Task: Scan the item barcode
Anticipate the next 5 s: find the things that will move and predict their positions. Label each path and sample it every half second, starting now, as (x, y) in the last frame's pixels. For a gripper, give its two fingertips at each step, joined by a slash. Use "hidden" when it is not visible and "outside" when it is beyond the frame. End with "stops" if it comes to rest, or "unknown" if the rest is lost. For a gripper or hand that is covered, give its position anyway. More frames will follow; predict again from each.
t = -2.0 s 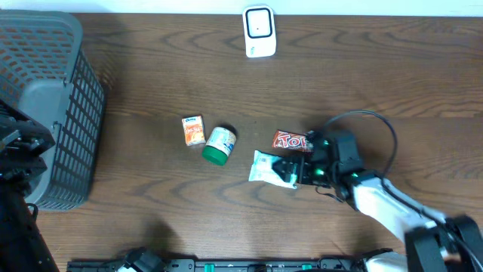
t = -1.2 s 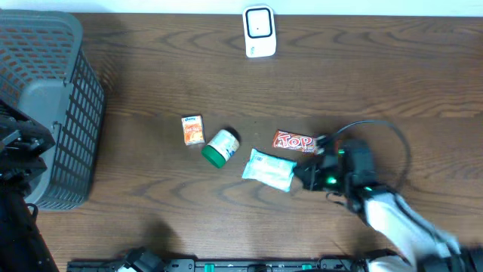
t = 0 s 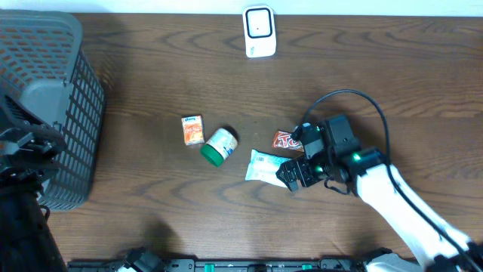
robot's left gripper: outside/(3, 90) (58, 135)/(111, 110) (195, 141)/(201, 139) (246, 146)/(247, 146) (259, 157)/(260, 157) (251, 170)/(252, 169) (258, 164)/(259, 163) (264, 162)/(265, 161) (237, 152)/(238, 152) (229, 151)/(230, 151) (247, 177)/(248, 177)
robot's right gripper: (278, 175)/(306, 162) (278, 174)/(306, 170) (286, 165)/(314, 170) (279, 160)/(304, 169) (288, 153)/(310, 166) (288, 151)/(310, 165) (287, 151)/(306, 166) (283, 168)/(299, 185) stops

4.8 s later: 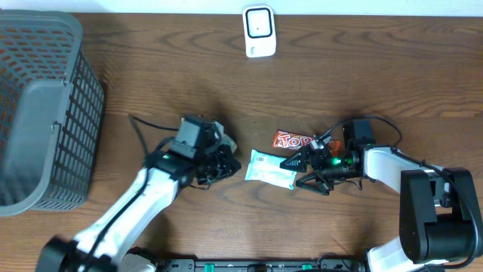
white bottle with green cap: (219, 148) hidden hidden (166, 131) stops
small orange tissue pack: (193, 130) (187, 127) (160, 116) stops
robot's left gripper: (241, 167)/(242, 167) (238, 162)/(239, 162) (204, 148)/(204, 148) (242, 156)/(243, 156) (252, 165)/(253, 165) (256, 166)/(257, 165) (252, 149)/(253, 149) (259, 167)/(260, 166) (260, 168)/(261, 167) (263, 170)/(264, 169) (264, 171)/(265, 171)
robot's right gripper: (282, 168)/(298, 186) (282, 168)/(298, 186) (282, 168)/(298, 186) (282, 166)/(296, 185) (282, 163)/(296, 184) (282, 162)/(297, 185) (282, 162)/(297, 185) (283, 161)/(297, 185) (280, 161)/(297, 185) (274, 157)/(294, 178) (285, 138)/(298, 146)

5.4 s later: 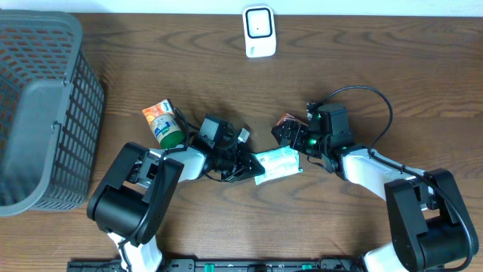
light teal wipes pack: (277, 165) (268, 169) (260, 174) (257, 177) (257, 175) (290, 159) (302, 154) (308, 145) (314, 101) (292, 46) (277, 29)
robot's left gripper: (264, 171)/(265, 171) (258, 164)/(259, 163) (245, 155)/(246, 154) (246, 157)/(247, 157) (249, 159)/(250, 158) (251, 162)/(253, 161) (245, 155)/(257, 151) (205, 126)/(231, 125) (159, 116)/(198, 113) (157, 124)/(195, 119) (157, 128)/(195, 123)
robot's right gripper: (275, 137)/(297, 146) (273, 140)/(296, 146) (263, 194)/(275, 206) (259, 187)/(274, 205) (267, 190)/(267, 190) (294, 173)/(295, 173) (312, 165)/(313, 165) (321, 155)/(321, 155) (324, 112)/(324, 111) (310, 55)/(310, 55) (290, 25)/(290, 25)

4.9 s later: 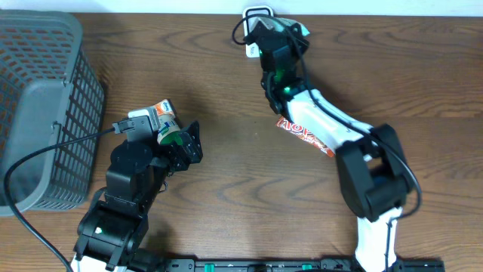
light teal wipes pack: (281, 29) (264, 31) (262, 40) (260, 45) hidden hidden hidden hidden hidden (479, 140) (479, 140)
robot's left gripper: (157, 128)/(195, 123) (156, 129)/(195, 123) (156, 131)/(195, 124) (156, 133)/(195, 126) (156, 134)/(195, 127) (158, 135)/(196, 128) (160, 137)/(198, 130) (163, 139)/(200, 132) (165, 134)/(202, 127) (165, 144)/(203, 138) (160, 139)/(199, 133)
robot's right gripper: (295, 27)/(295, 26) (279, 29)/(279, 29) (271, 47)/(271, 47) (289, 29)/(289, 28) (450, 32)/(451, 32) (480, 96)/(481, 96) outside (470, 110)/outside (359, 84)/(398, 81) (289, 111)/(322, 110) (300, 127)/(335, 135)

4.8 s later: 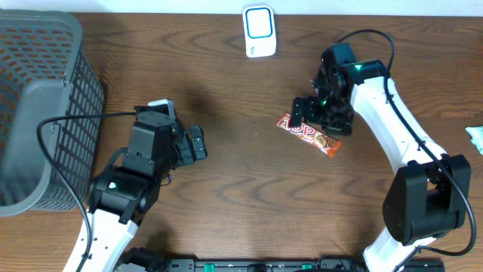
red TOP candy bar: (309, 134) (308, 133) (307, 132) (305, 131) (307, 133) (309, 134) (309, 134) (313, 126) hidden hidden (300, 126)
robot's left gripper: (162, 138)/(201, 132) (161, 147)/(200, 141) (167, 152)/(205, 147) (168, 154)/(206, 148) (168, 155)/(205, 149) (170, 151)/(206, 142) (170, 151)/(206, 142) (170, 152)/(206, 143) (169, 152)/(206, 143) (145, 139)/(181, 123) (103, 92)/(141, 68)
robot's right gripper: (291, 124)/(325, 132) (319, 144)/(350, 162) (315, 140)/(335, 165) (326, 150)/(326, 150) (327, 151)/(335, 158) (316, 138)/(348, 137) (320, 145)/(338, 139) (328, 141)/(328, 141) (342, 138)/(342, 138) (331, 131)/(331, 131) (310, 145)/(310, 145)

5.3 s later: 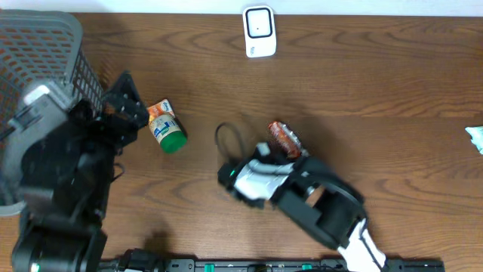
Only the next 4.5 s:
red TOP candy bar: (288, 141) (280, 147) (272, 153) (267, 157) (267, 157) (267, 157) (267, 164) hidden hidden (318, 127)
robot's left gripper: (86, 101)/(125, 77) (84, 107)/(123, 84) (87, 112)/(126, 89) (89, 118)/(128, 95) (94, 118)/(133, 94) (96, 122)/(135, 98) (97, 128)/(137, 104) (90, 129)/(130, 103) (85, 136)/(126, 109) (85, 137)/(126, 110)
robot's right gripper: (298, 163)/(298, 163) (269, 196)/(271, 176) (244, 199)/(265, 175) (243, 173)/(265, 151) (244, 161)/(259, 139) (253, 161)/(264, 148) (261, 161)/(261, 161) (297, 122)/(297, 122) (269, 136)/(293, 118) (297, 108)/(316, 102)

